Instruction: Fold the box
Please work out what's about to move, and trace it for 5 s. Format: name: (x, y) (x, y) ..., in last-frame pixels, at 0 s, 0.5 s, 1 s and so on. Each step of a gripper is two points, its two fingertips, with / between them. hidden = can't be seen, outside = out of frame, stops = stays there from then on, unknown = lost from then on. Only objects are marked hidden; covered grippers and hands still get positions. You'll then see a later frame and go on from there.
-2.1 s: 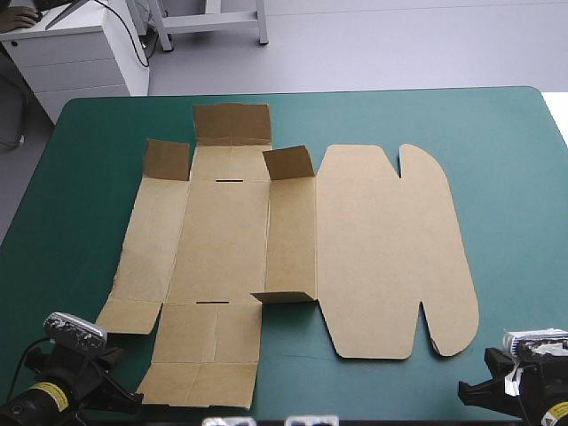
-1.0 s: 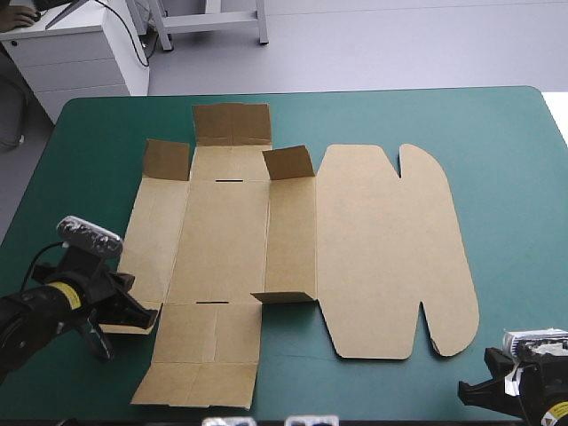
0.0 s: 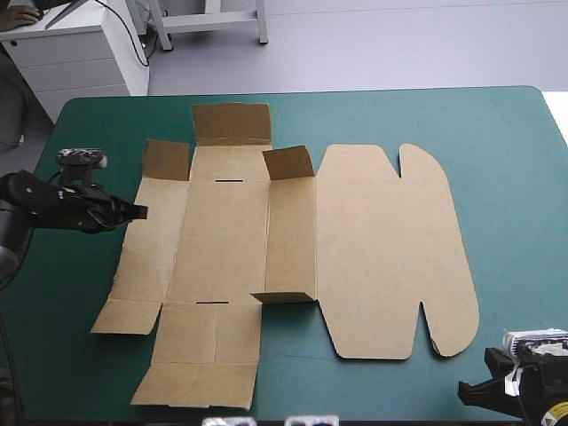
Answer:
brown cardboard box: (291, 255) (291, 255) (291, 255) (291, 255) (291, 255) (291, 255) (292, 255) (293, 254) (317, 260) (329, 275) (340, 287)
left gripper: (84, 218)/(127, 221) (89, 225)/(118, 235) (94, 232)/(108, 250) (107, 240)/(117, 256) (126, 250)/(137, 256) (146, 258)/(156, 256) (163, 257)/(169, 255) (163, 236)/(169, 235) (206, 189)/(211, 191) (257, 180)/(260, 178) (298, 175)/(299, 170)
right gripper: (488, 351)/(557, 352) (488, 351)/(557, 352) (488, 351)/(557, 352) (489, 350)/(558, 352) (491, 350)/(560, 352) (493, 350)/(561, 351) (493, 350)/(561, 351) (493, 350)/(561, 351) (492, 350)/(561, 351) (492, 349)/(560, 351) (494, 340)/(561, 343)

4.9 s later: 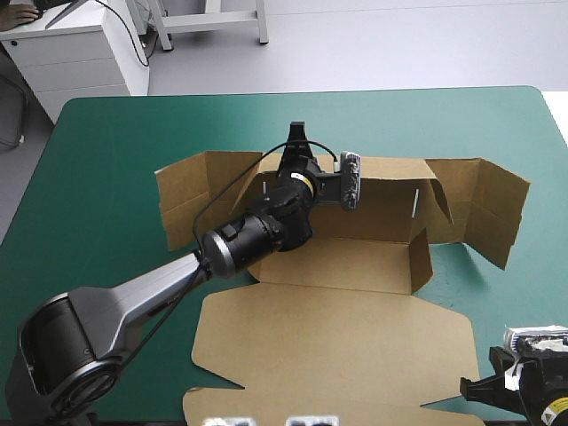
brown cardboard box: (338, 288) (345, 286) (347, 289) (349, 291) (347, 293) (344, 294) (340, 294) stops
left gripper: (296, 174)/(297, 169) (303, 180)/(304, 173) (309, 186)/(310, 179) (308, 190)/(308, 183) (308, 192)/(308, 185) stops
right gripper: (492, 349)/(560, 351) (503, 314)/(566, 318) (511, 223)/(566, 227) (483, 173)/(537, 175) (471, 179)/(518, 182) (464, 197)/(504, 200) (462, 223)/(489, 226) (459, 249)/(478, 251) (453, 271)/(473, 273) (444, 280)/(463, 282) (441, 273)/(462, 280)

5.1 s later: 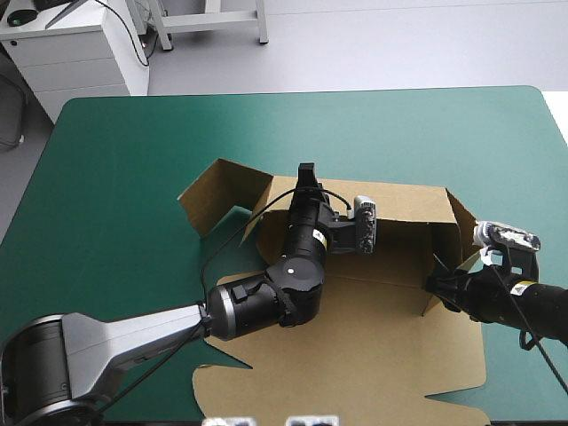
right gripper: (440, 271)/(462, 279) (454, 268)/(477, 275) (463, 269)/(487, 274) (464, 275)/(490, 279) (469, 278)/(505, 283) (476, 278)/(527, 285) (482, 266)/(545, 274) (484, 193)/(539, 199) (465, 186)/(514, 188) (461, 201)/(509, 203) (474, 207)/(520, 211)

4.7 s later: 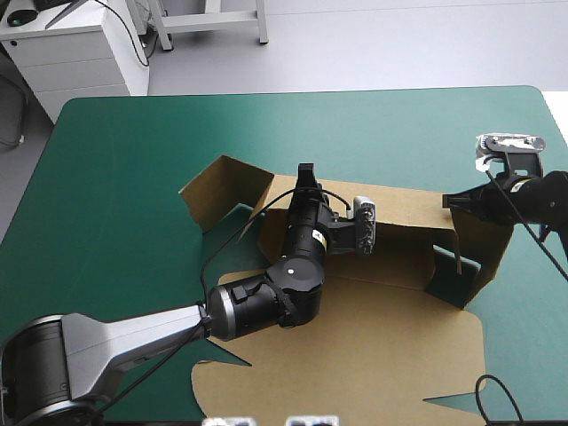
brown cardboard box: (343, 292) (348, 288) (348, 286) (347, 286) (346, 286) (345, 286) (345, 286) (346, 285) (346, 284) (350, 284) (355, 286)
left gripper: (309, 195)/(309, 188) (308, 184)/(307, 177) (317, 188)/(316, 181) (324, 191)/(324, 184) (325, 192)/(325, 185) (326, 192)/(326, 185) (326, 192)/(326, 185) (326, 191)/(326, 184) (324, 189)/(324, 182) stops
right gripper: (463, 210)/(512, 212) (479, 206)/(524, 210) (480, 214)/(525, 218) (468, 231)/(511, 236) (461, 247)/(504, 246) (456, 261)/(500, 253) (448, 261)/(492, 247) (435, 255)/(477, 240) (433, 251)/(474, 237) (436, 240)/(473, 230) (440, 228)/(473, 221)

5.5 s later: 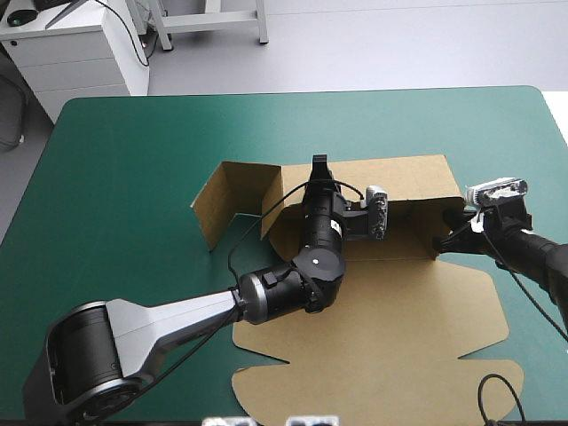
brown cardboard box: (359, 288) (365, 288) (371, 289) (377, 289) (354, 287) (331, 285) (325, 283) stops
left gripper: (322, 185)/(322, 178) (306, 179)/(292, 157) (290, 174)/(262, 137) (273, 168)/(232, 117) (165, 158)/(168, 131) (56, 148)/(105, 144) (41, 153)/(98, 155) (46, 161)/(103, 165) (49, 166)/(106, 170) stops
right gripper: (445, 215)/(472, 211) (448, 212)/(471, 209) (451, 209)/(470, 206) (453, 206)/(469, 204) (430, 196)/(443, 194) (406, 185)/(417, 184) (398, 174)/(410, 172) (393, 163)/(407, 160) (390, 162)/(405, 158) (390, 175)/(402, 172) (390, 188)/(400, 185)

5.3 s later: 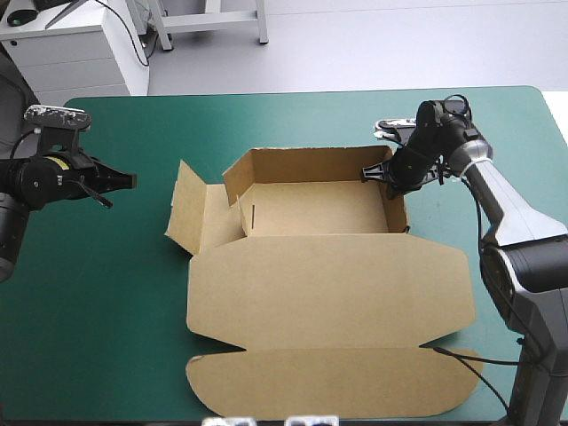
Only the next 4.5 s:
brown cardboard box: (322, 281) (333, 266) (337, 222) (318, 208) (324, 208) (324, 222) (320, 226) (314, 219) (305, 230) (290, 245)
left gripper: (51, 166)/(107, 170) (50, 158)/(80, 167) (108, 151)/(119, 158) (152, 142)/(154, 148) (176, 132)/(178, 138) (204, 133)/(204, 138) (215, 143)/(215, 149) (213, 155)/(213, 161) stops
right gripper: (390, 195)/(399, 193) (404, 177)/(413, 175) (436, 140)/(444, 140) (438, 127)/(447, 127) (437, 128)/(446, 128) (413, 133)/(421, 133) (395, 133)/(404, 132) (391, 129)/(400, 128) (378, 132)/(387, 131) (354, 141)/(363, 140)

